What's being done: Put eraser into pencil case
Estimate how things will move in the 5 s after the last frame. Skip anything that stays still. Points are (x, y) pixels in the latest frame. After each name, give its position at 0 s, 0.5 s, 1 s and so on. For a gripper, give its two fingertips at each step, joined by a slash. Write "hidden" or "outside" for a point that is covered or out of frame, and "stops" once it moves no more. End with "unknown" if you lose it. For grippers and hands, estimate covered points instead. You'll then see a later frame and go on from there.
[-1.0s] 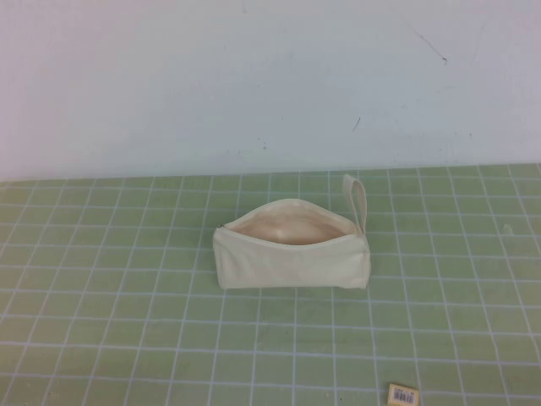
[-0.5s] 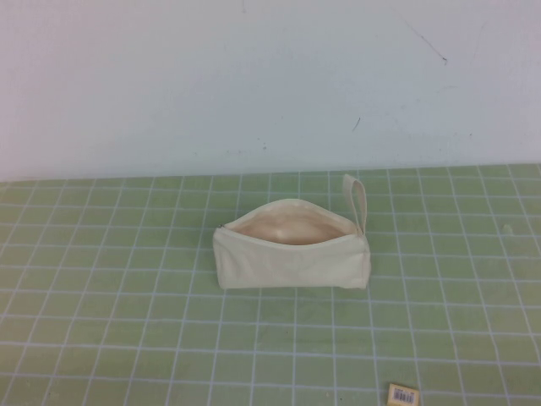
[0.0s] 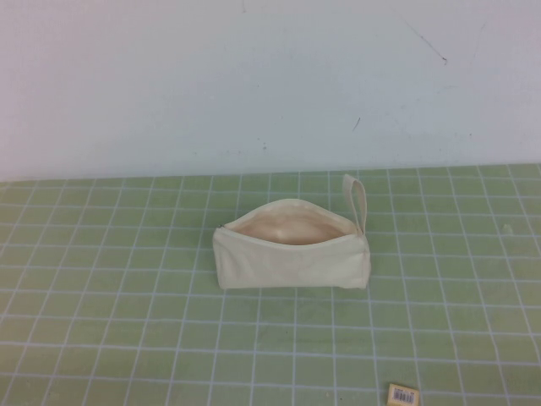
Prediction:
yellow eraser with barcode label: (403, 399) (403, 399) (403, 399) (403, 399) (403, 399) (403, 399) (403, 399) (370, 331) hidden hidden hidden
robot's right gripper: outside outside outside outside (485, 299)/(485, 299) (422, 393)/(426, 361) outside/(414, 369) (392, 377)/(396, 362) (312, 193)/(318, 179) (285, 182)/(296, 158) (446, 12)/(446, 11)

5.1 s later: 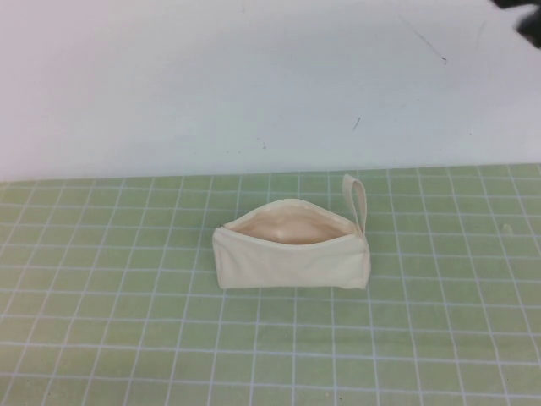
robot's right gripper: (500, 12)/(500, 11) (501, 192)/(502, 192) (475, 252)/(476, 252) outside outside outside outside outside stops

